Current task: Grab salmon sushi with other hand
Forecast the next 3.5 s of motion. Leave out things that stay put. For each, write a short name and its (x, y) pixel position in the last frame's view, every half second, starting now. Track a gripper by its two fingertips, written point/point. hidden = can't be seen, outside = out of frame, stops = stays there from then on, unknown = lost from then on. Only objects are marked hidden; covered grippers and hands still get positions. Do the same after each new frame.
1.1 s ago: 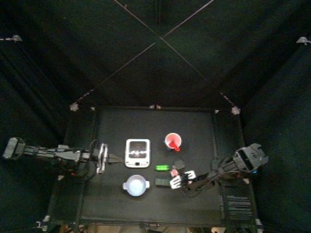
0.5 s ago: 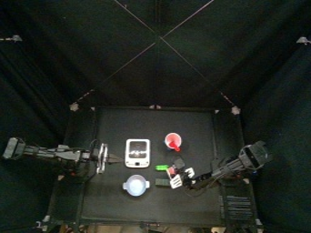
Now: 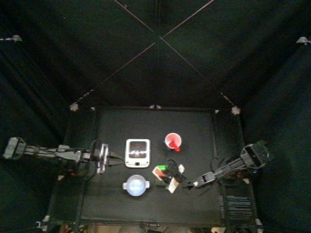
salmon sushi: (159, 173) (154, 173) (148, 174) (147, 174) stops
robot's left gripper: (124, 157)/(122, 167) (132, 164)/(129, 177) (137, 165)/(134, 178) (143, 167)/(140, 179) (146, 168)/(143, 181) (146, 170)/(143, 180) stops
robot's right gripper: (159, 179)/(162, 173) (153, 179)/(155, 172) (150, 180)/(152, 172) stops

